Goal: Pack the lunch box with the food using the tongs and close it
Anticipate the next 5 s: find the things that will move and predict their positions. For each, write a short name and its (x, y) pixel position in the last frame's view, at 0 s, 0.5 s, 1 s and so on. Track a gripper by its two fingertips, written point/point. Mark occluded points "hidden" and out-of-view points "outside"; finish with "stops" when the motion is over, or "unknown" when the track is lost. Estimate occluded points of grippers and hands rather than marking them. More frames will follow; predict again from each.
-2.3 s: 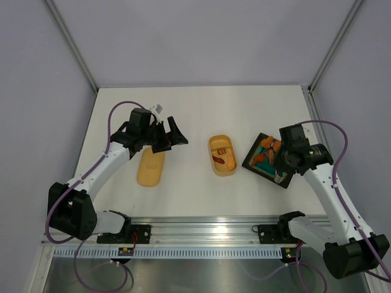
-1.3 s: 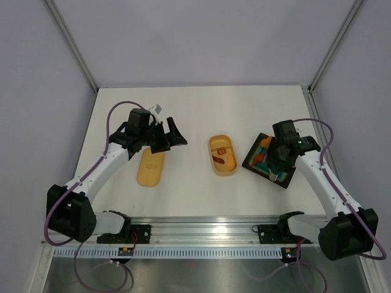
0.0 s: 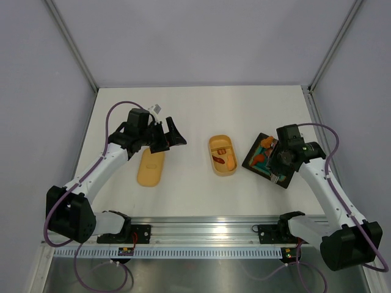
metal tongs: (276, 165) (272, 167) (267, 170) (268, 169) (269, 167) (269, 167) (267, 168) (270, 166) (269, 167) (269, 168) (267, 171)
robot's right gripper: (268, 167)/(276, 171) (266, 166)/(277, 171) (260, 169)/(269, 173) (265, 166)/(274, 171) (265, 166)/(278, 172) (263, 167)/(275, 172) (260, 167)/(269, 172) (267, 166)/(276, 171) (265, 167)/(276, 173) (266, 167)/(275, 172) (261, 172)/(270, 177)

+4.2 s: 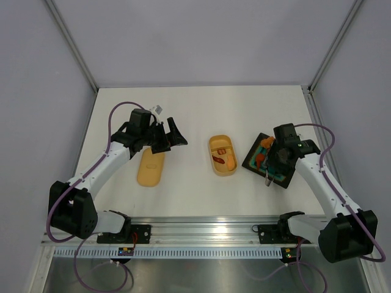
metal tongs: (270, 167) (268, 170) (267, 170) (270, 169) (273, 168) (277, 165) (279, 163) (278, 161) (277, 161) (278, 164) (279, 166)
robot's right gripper: (266, 167)/(276, 172) (263, 170)/(272, 174) (260, 170)/(268, 175) (268, 166)/(276, 171) (266, 170)/(273, 174) (276, 164)/(281, 167) (277, 164)/(281, 166) (276, 160)/(280, 162) (275, 161)/(278, 164) (271, 168)/(274, 171) (275, 161)/(279, 164)

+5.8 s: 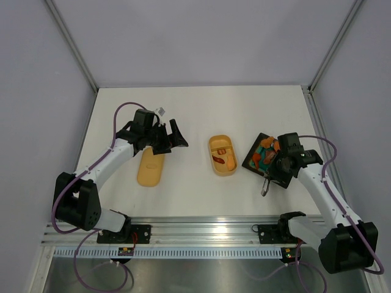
metal tongs: (270, 174) (269, 169) (269, 166) (268, 165) (272, 162) (259, 166) (233, 174) (207, 183) (196, 189) (197, 191) (203, 191)
robot's left gripper: (171, 150)/(187, 144) (171, 150)/(187, 144) (171, 151)/(187, 145) (171, 151)/(187, 145) (171, 151)/(187, 145) (170, 151)/(186, 145) (139, 135)/(155, 125) (133, 131)/(149, 121) (136, 133)/(151, 123) stops
robot's right gripper: (266, 176)/(269, 178) (264, 170)/(271, 175) (261, 166)/(270, 173) (264, 166)/(269, 169) (266, 165)/(274, 171) (265, 154)/(269, 156) (211, 159)/(215, 158) (196, 188)/(202, 185) (190, 192)/(206, 185) (189, 195)/(204, 189) (200, 191)/(200, 191)

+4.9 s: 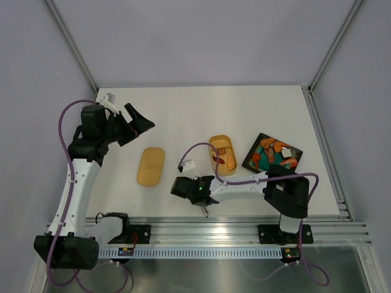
metal tongs: (199, 193) (238, 181) (271, 170) (274, 164) (275, 162) (275, 159) (275, 159) (274, 160) (276, 162) (276, 159) (273, 159)
robot's right gripper: (198, 193)/(198, 193) (250, 146)/(250, 146) (270, 171)/(272, 172) (271, 163)/(278, 165) (275, 164)/(283, 166) (272, 162)/(283, 165) (271, 162)/(283, 164) (270, 164)/(279, 166) (272, 166)/(280, 167) (275, 163)/(281, 164) (268, 161)/(280, 164)

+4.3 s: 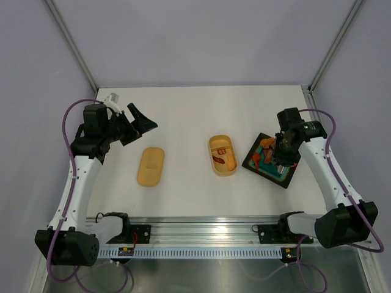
metal tongs: (278, 160) (274, 158) (272, 161) (271, 162) (272, 162) (275, 161) (274, 153) (252, 147) (234, 142) (229, 138) (226, 142)
brown meat slice: (268, 156) (268, 156) (268, 156) hidden hidden (273, 152) (272, 144) (248, 142) (229, 140) (224, 133) (222, 137)
robot's right gripper: (274, 164)/(280, 166) (270, 161)/(282, 165) (267, 164)/(278, 167) (266, 163)/(276, 166) (267, 164)/(276, 166) (273, 163)/(280, 165) (273, 155)/(281, 157) (251, 148)/(259, 150) (228, 142)/(235, 145) (227, 140)/(232, 144) (223, 146)/(228, 151)

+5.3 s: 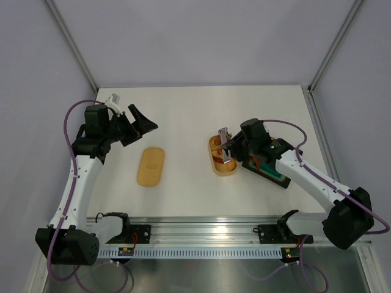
metal tongs: (225, 145) (224, 146) (223, 148) (213, 132) (181, 128) (178, 138) stops
yellow lunch box lid: (151, 167) (151, 167) (151, 167) (151, 167) (151, 167) (151, 167) (151, 167) (151, 167) (152, 166) (159, 164) (167, 166)
robot's left gripper: (142, 135)/(156, 125) (142, 135)/(156, 125) (142, 135)/(156, 125) (142, 135)/(156, 125) (135, 139)/(150, 129) (127, 149)/(145, 139) (138, 166)/(155, 163) (154, 168)/(165, 167) (163, 166)/(163, 166) (170, 157)/(170, 157) (179, 162)/(179, 162)
robot's right gripper: (223, 147)/(227, 152) (222, 148)/(226, 154) (220, 147)/(225, 155) (218, 139)/(221, 141) (179, 135)/(182, 135) (175, 137)/(191, 135) (196, 120)/(216, 123) (230, 142)/(249, 148) (236, 152)/(255, 159) (229, 152)/(250, 158) (193, 164)/(208, 167)

